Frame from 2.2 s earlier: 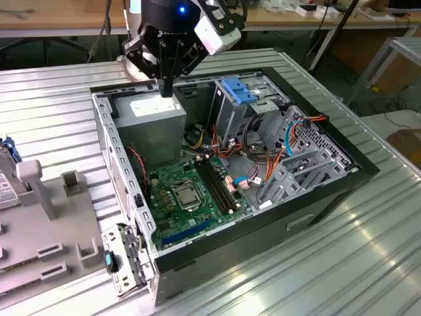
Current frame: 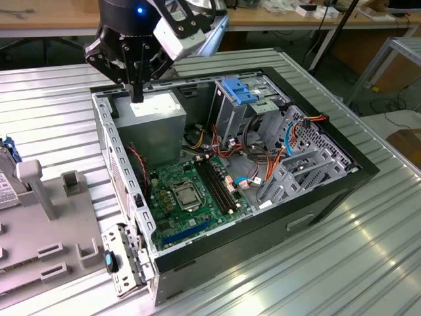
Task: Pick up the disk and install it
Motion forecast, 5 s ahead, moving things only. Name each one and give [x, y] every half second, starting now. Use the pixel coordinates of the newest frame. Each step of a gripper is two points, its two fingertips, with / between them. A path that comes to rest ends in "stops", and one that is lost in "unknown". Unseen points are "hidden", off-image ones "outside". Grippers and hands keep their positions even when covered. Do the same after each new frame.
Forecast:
gripper: [136, 100]/[135, 100] [127, 101]/[127, 101] [115, 101]/[115, 101] [99, 103]/[99, 103] [93, 104]/[92, 104] [77, 106]/[77, 106] [54, 109]/[53, 109] [18, 109]/[17, 109] outside outside outside

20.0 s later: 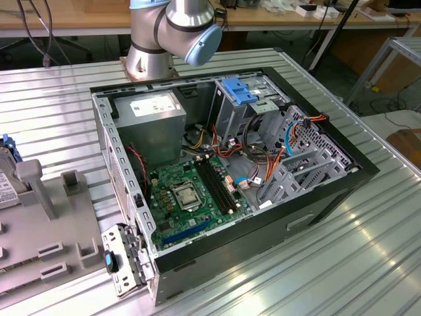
hard disk in blue caddy: [5, 172] [5, 171] [5, 167] [4, 163] [4, 159] [3, 157] [3, 155] [3, 152] [2, 149] [2, 146] [2, 144]

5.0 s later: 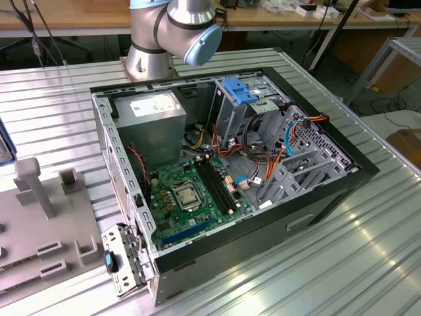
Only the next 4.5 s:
hard disk in blue caddy: [2, 144] [2, 141] [2, 138] [1, 132] [0, 126] [0, 122] hidden hidden hidden hidden

